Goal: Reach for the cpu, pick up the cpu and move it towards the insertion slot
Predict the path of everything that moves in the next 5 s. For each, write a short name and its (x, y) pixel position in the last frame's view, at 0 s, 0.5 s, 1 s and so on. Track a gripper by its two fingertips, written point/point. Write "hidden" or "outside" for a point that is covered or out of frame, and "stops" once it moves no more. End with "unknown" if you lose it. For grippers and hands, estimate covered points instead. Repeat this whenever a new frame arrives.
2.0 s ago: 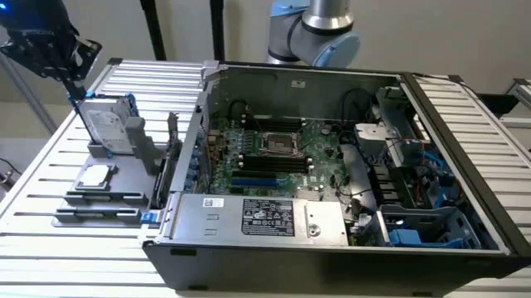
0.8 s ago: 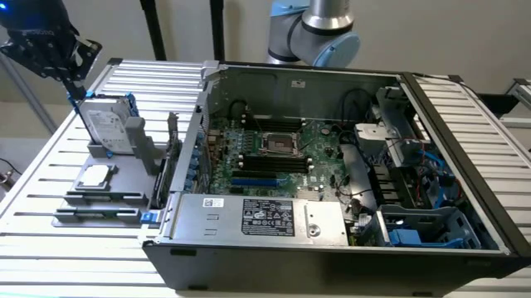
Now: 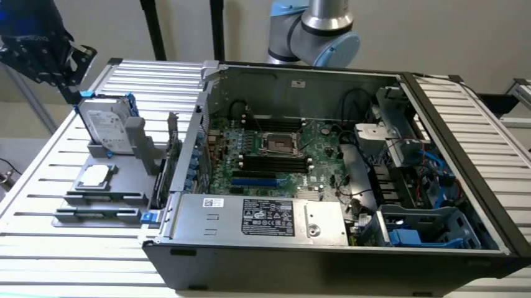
gripper: (80, 106)/(80, 106) (75, 110)/(75, 110) (69, 113)/(69, 113) (64, 115)/(64, 115) (63, 116)/(62, 116) (69, 117)/(54, 116) (75, 119)/(47, 117) (84, 122)/(44, 119) (86, 125)/(47, 123) (88, 129)/(49, 127) (87, 132)/(50, 130)

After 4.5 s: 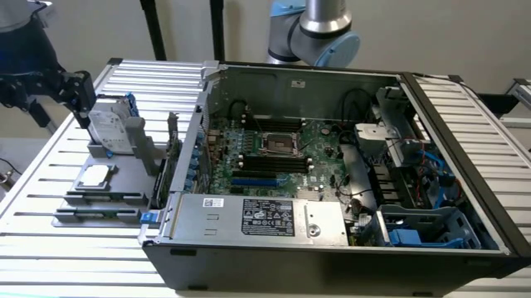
gripper: (88, 129)/(49, 127) (87, 132)/(50, 130) (88, 136)/(51, 134) (90, 139)/(54, 138) (92, 143)/(56, 141) (93, 146)/(58, 145) (95, 149)/(60, 148) (96, 153)/(61, 152) (97, 157)/(62, 157) (99, 160)/(65, 160) (101, 163)/(67, 163)

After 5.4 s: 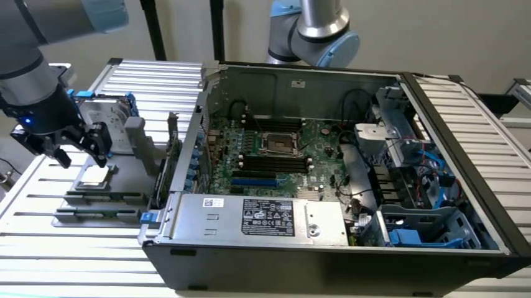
gripper: (102, 165)/(69, 165) (104, 167)/(71, 168) (105, 170)/(73, 170) (105, 171)/(74, 170) stops

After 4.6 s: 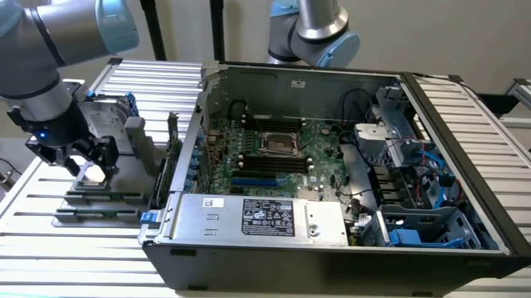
square silver CPU: (95, 175) (95, 175) (95, 175) (95, 175) (95, 175) (95, 175) (95, 175) (94, 175) (94, 174) (93, 172) (89, 164)

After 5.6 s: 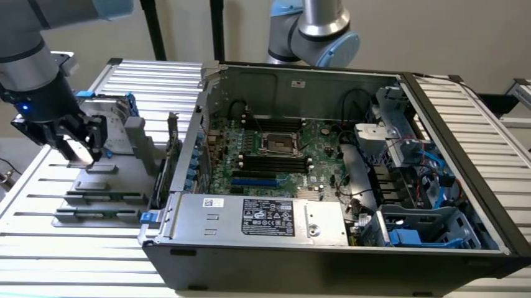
square silver CPU: (82, 155) (78, 147) (78, 138) (86, 131) (93, 123) (100, 115) (110, 110) (122, 109) (133, 107) (150, 105) (166, 103)
gripper: (97, 160)/(73, 158) (95, 152)/(69, 151) (95, 145)/(69, 144) (98, 137)/(71, 136) (104, 129)/(77, 127) (116, 122)/(87, 121) (129, 120)/(101, 118) (143, 118)/(115, 116) (156, 117)/(129, 115) (170, 116)/(143, 114) (184, 114)/(156, 112)

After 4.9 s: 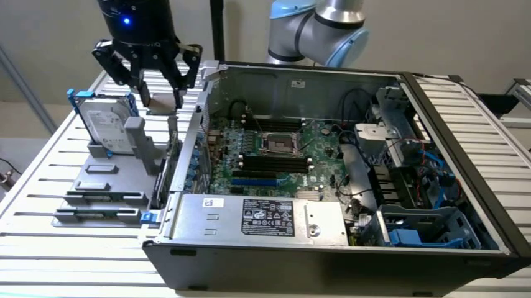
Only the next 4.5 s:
square silver CPU: (163, 103) (179, 102) (195, 101) (209, 101) (223, 101) (238, 101) (248, 98) (258, 95) (268, 92) (278, 88)
gripper: (181, 115)/(154, 113) (195, 113)/(167, 111) (209, 113)/(181, 111) (222, 113)/(196, 111) (236, 114)/(209, 112) (249, 114)/(223, 112) (261, 111)/(236, 110) (270, 108)/(246, 106) (279, 104)/(255, 103) (287, 101)/(264, 99)

